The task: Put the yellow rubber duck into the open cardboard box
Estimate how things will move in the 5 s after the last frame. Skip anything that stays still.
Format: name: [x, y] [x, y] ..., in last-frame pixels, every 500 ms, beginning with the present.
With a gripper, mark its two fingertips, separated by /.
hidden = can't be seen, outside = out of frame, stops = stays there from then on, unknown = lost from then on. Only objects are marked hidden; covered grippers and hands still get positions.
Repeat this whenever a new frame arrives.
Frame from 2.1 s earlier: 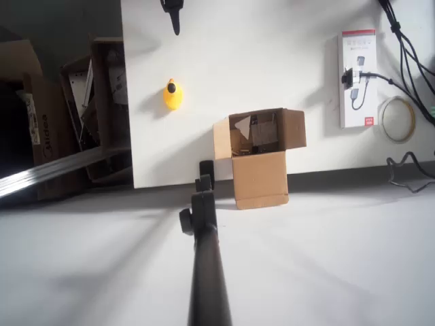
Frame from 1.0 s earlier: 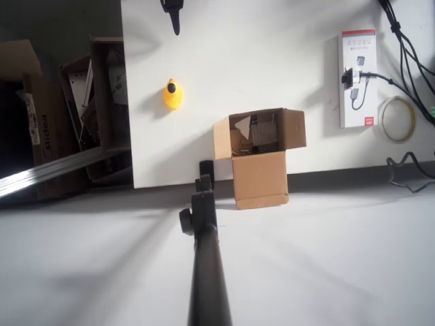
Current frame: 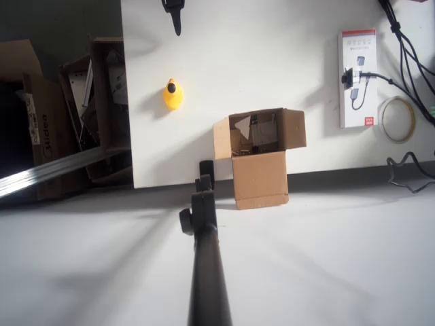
black robot gripper: [179, 35]/[178, 34] [178, 35]/[177, 33] [170, 34]/[169, 32] [166, 31]/[166, 29] [166, 42]/[165, 41] [170, 71]/[170, 69] [175, 89]/[173, 83] [177, 97]/[174, 85] [175, 98]/[173, 86] [173, 99]/[172, 90] [173, 94]/[172, 88]

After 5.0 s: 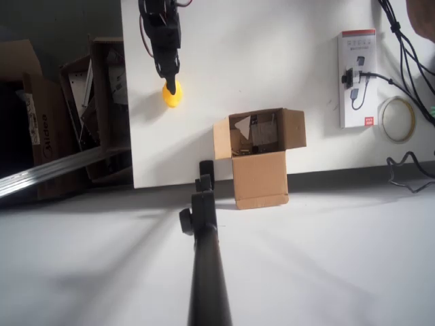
yellow rubber duck: [172, 92] [202, 85] [233, 107] [244, 115] [251, 118] [252, 123] [249, 128] [246, 137] [245, 143] stops
black robot gripper: [173, 94]/[172, 88] [204, 83]/[202, 78] [235, 105]/[233, 99] [247, 113]/[244, 107] [254, 115]/[250, 110] [254, 121]/[251, 115] [256, 123]/[250, 115] [250, 118]/[246, 111] [229, 91]/[228, 87] [202, 47]/[201, 45] [179, 13]/[179, 11]

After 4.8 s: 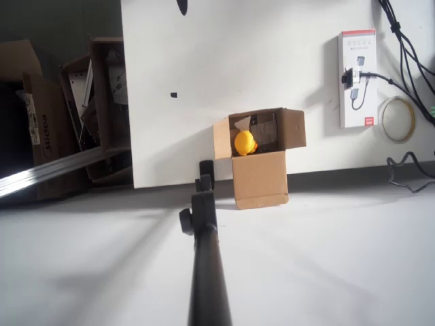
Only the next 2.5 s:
black robot gripper: [184, 16]/[184, 14] [171, 8]/[171, 7] [168, 23]/[168, 21] [171, 33]/[171, 31] [172, 35]/[172, 34] [173, 36]/[173, 35]

